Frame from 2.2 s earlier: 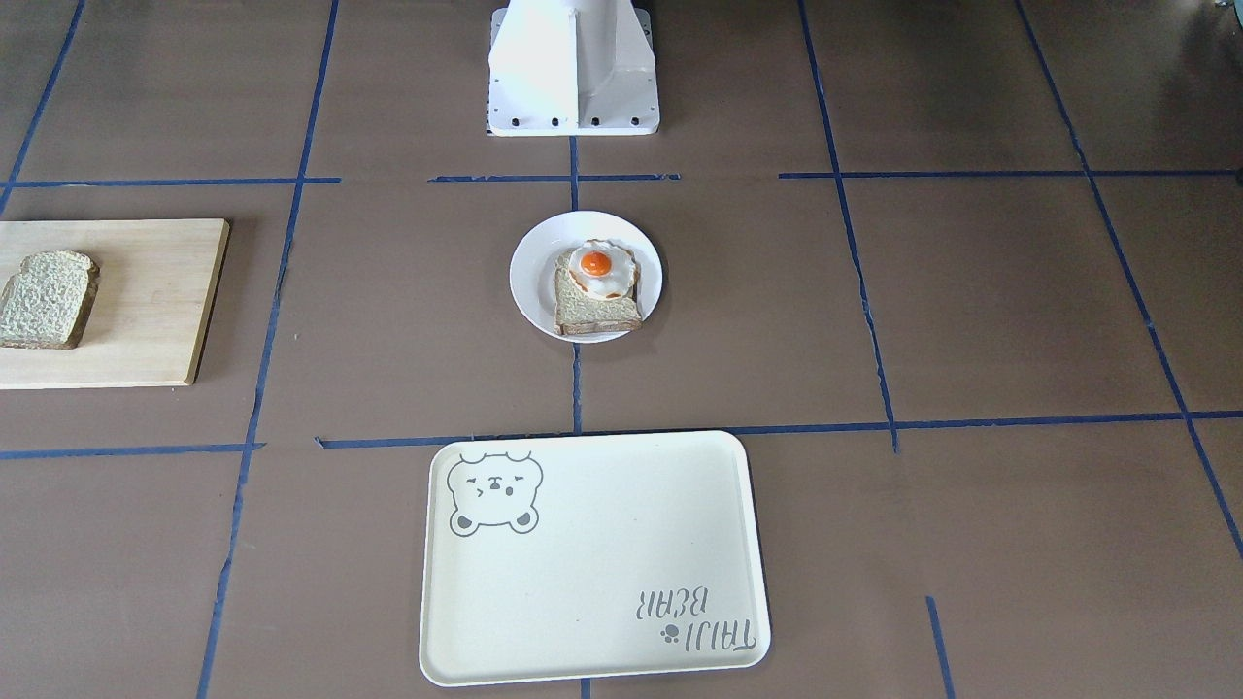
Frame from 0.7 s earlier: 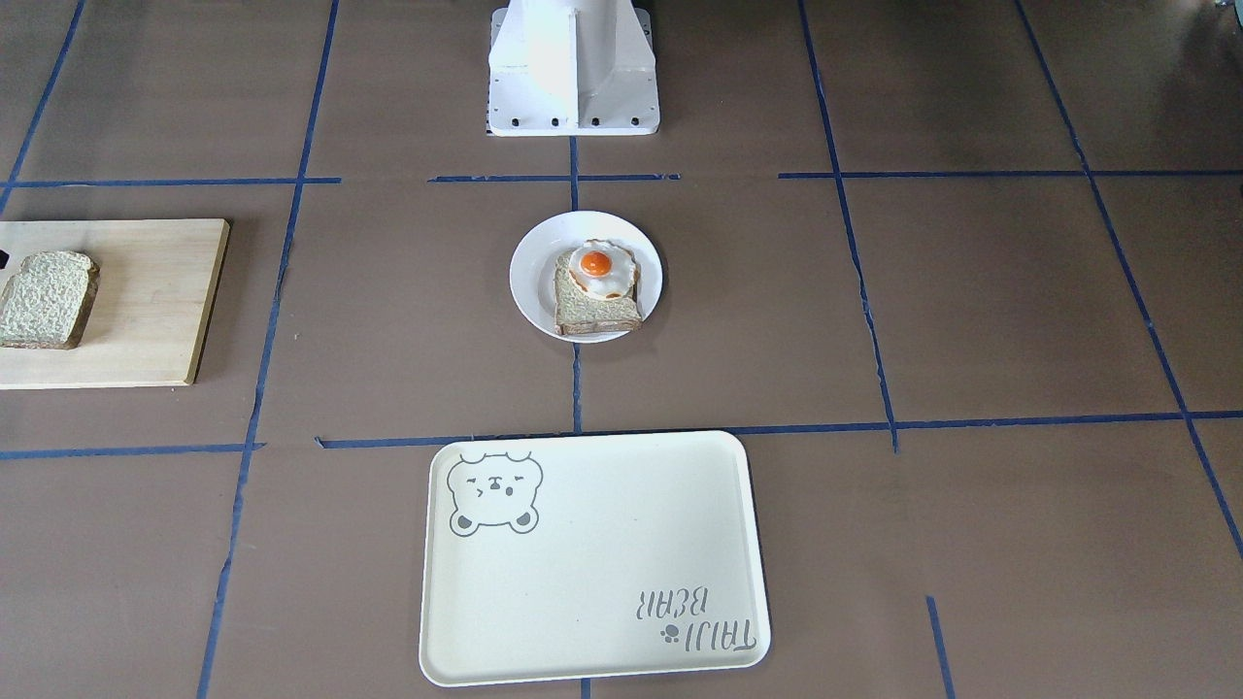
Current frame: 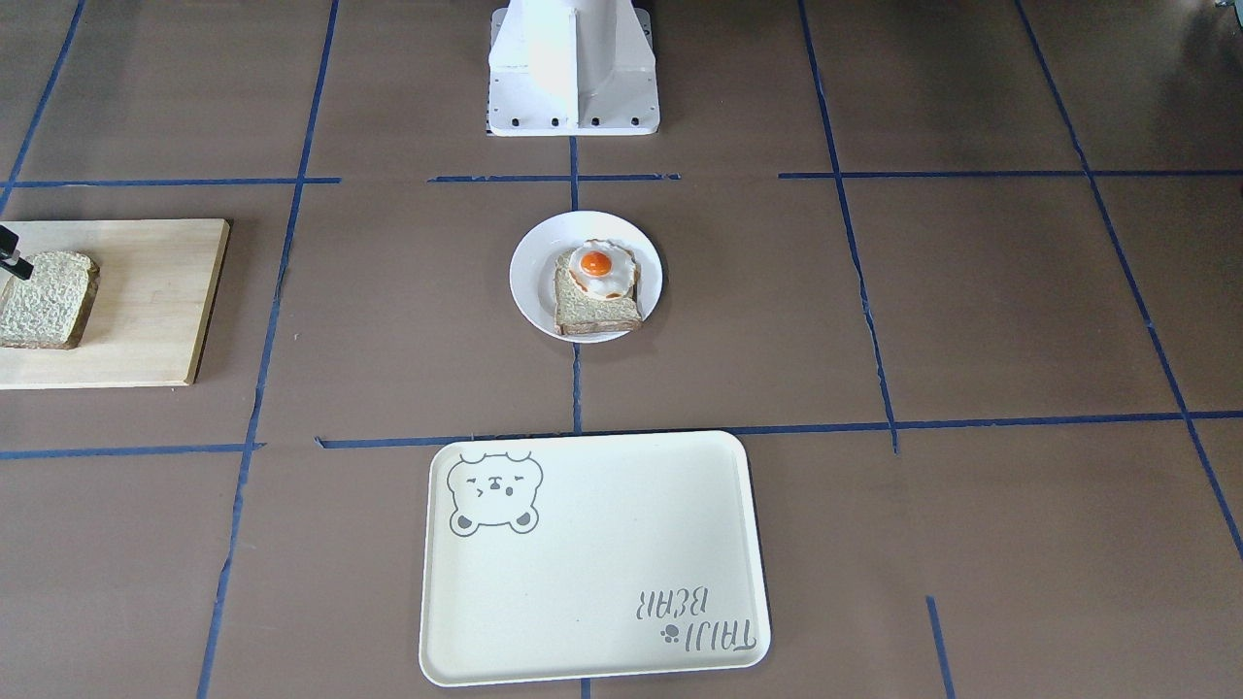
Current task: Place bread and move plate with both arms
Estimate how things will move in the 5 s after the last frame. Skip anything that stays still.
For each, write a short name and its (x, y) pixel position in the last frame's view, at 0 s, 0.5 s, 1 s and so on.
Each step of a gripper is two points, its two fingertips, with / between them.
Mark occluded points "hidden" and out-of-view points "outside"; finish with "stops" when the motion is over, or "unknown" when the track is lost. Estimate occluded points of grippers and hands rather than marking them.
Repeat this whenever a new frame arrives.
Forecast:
plain bread slice: (47, 299) (47, 299) (47, 299) (48, 298) (56, 295) (69, 290) (137, 284) (272, 277) (407, 270) (518, 267) (578, 266)
robot's right gripper: (30, 274)/outside (36, 285)/outside (48, 286)/(8, 293) (38, 287)/(19, 290) (25, 289)/(21, 290) (39, 281)/(36, 282) (50, 268)/(48, 269) (131, 264)/(129, 265) (363, 253)/(361, 253) (494, 247)/(492, 248) (551, 249)/(549, 250)

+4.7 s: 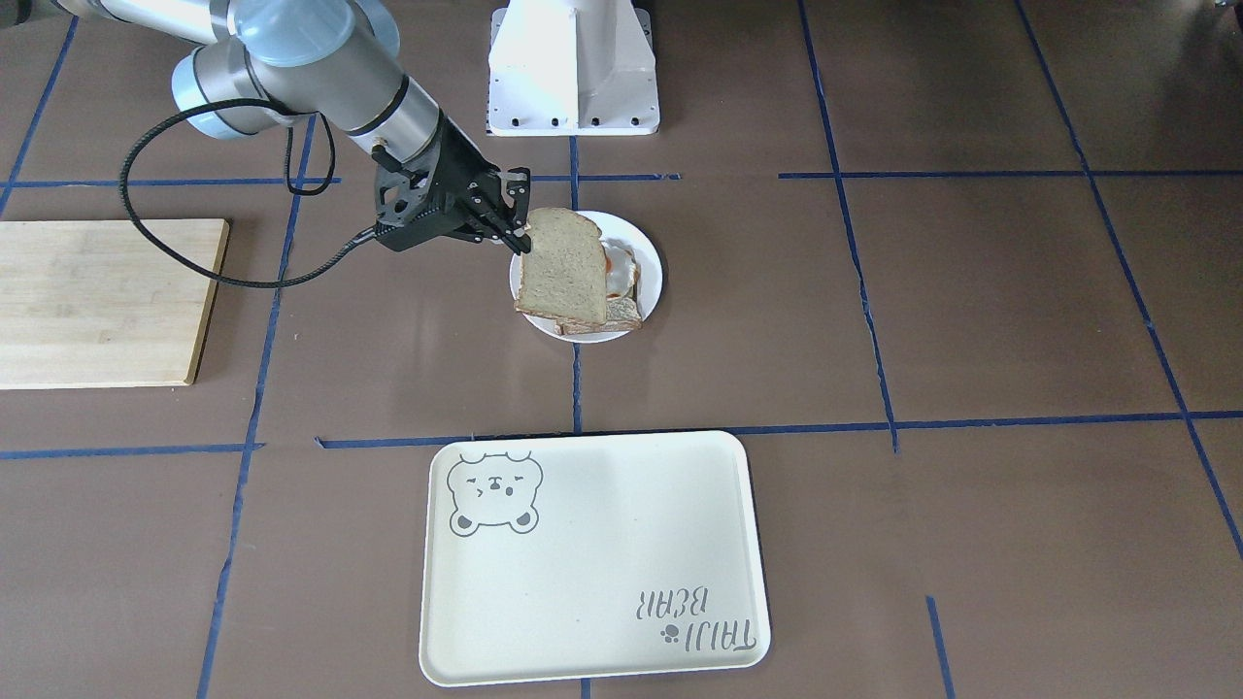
plain bread slice: (565, 266) (587, 266) (608, 266) (605, 268) (602, 271) stops
robot's left gripper: outside outside outside outside outside outside outside outside outside (1151, 284)/(1078, 264) (952, 272)/(896, 252)
robot's right gripper: (526, 247)/(525, 248) (564, 252)/(562, 253) (574, 247)/(572, 247) (571, 251)/(569, 252) (563, 260)/(561, 260) (559, 267)/(556, 268) (569, 269)/(522, 281) (472, 319)/(401, 328) (224, 323)/(130, 341) outside outside

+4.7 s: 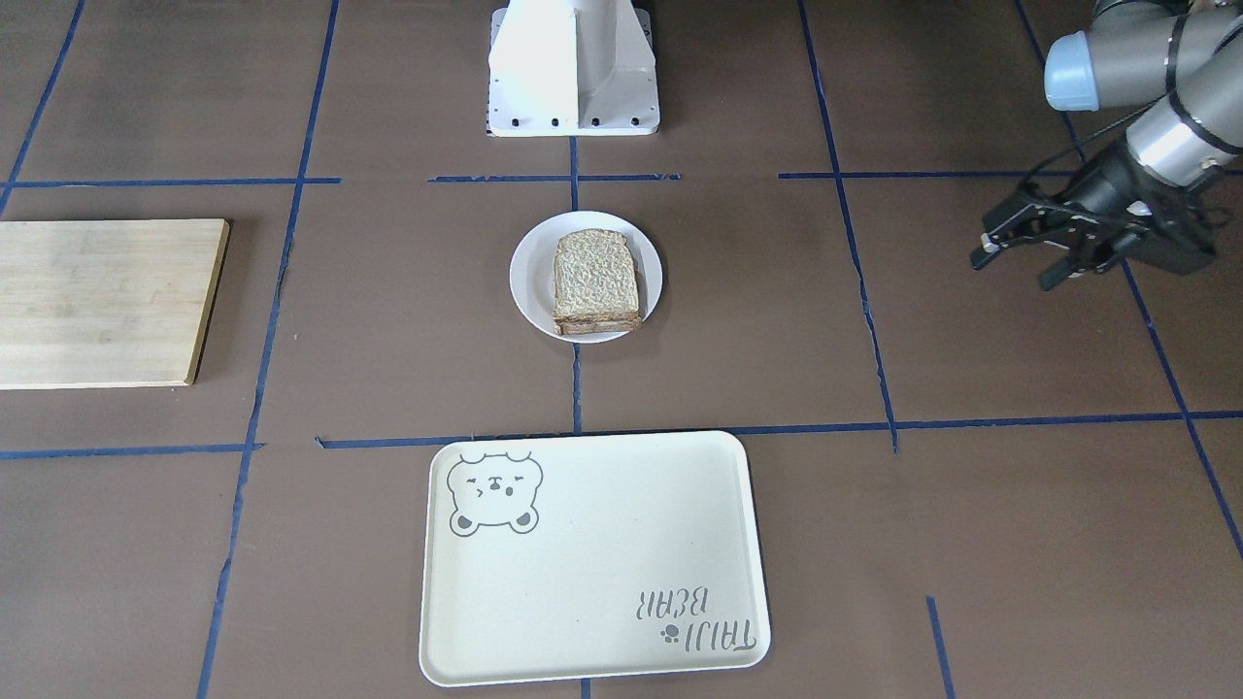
robot's left gripper: (1052, 282)/(988, 263) (907, 269)/(854, 250) (783, 281)/(745, 262) (691, 270)/(659, 248) (675, 272)/(645, 252) (661, 276)/(641, 265) (655, 277)/(642, 270) (652, 276)/(642, 271) (650, 275)/(641, 270) (639, 267)/(637, 266) (632, 251)/(631, 250)

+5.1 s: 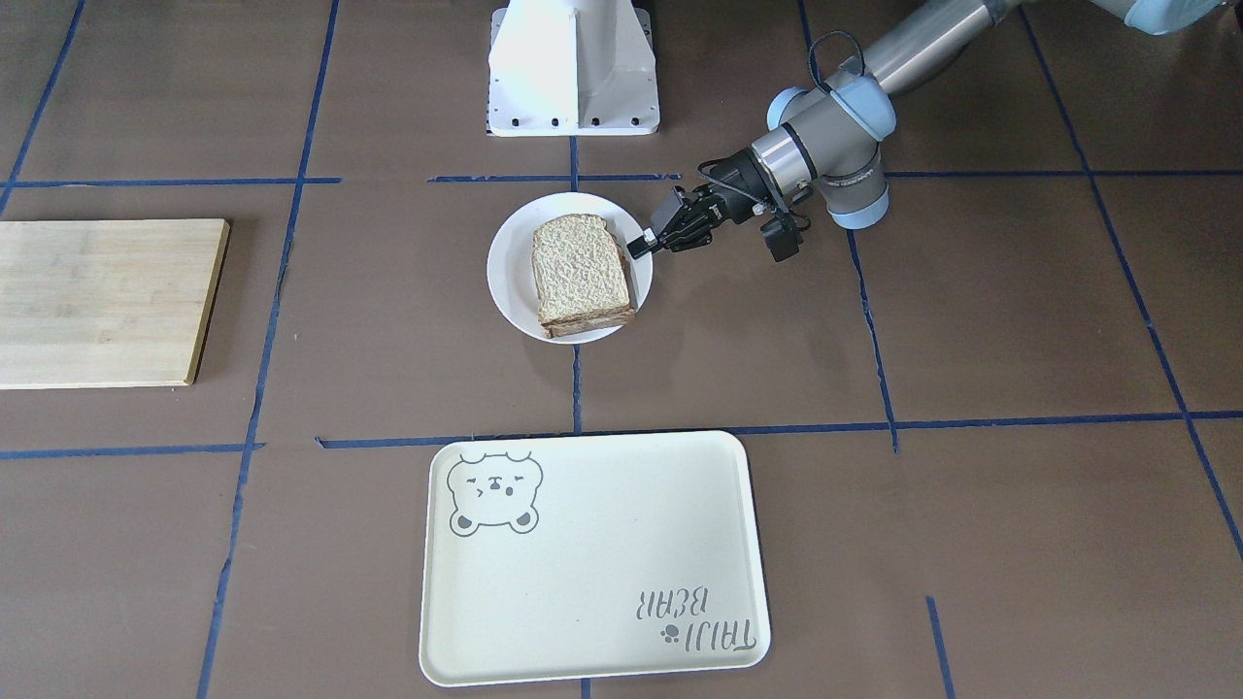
plain bread slice: (581, 270) (607, 376) (619, 483) (608, 551) stops
white round plate: (569, 268) (590, 369) (603, 471) (594, 538) stops
bread slice with egg topping: (585, 284) (610, 387) (622, 490) (612, 556) stops
robot's left gripper: (633, 254)/(632, 252) (659, 325)/(658, 325) (674, 435)/(673, 435) (651, 492)/(650, 492) (643, 495)/(642, 496) (651, 487)/(634, 491) (723, 477)/(683, 490) (858, 425)/(789, 430) (1103, 362)/(1011, 350) outside/(1229, 269) outside

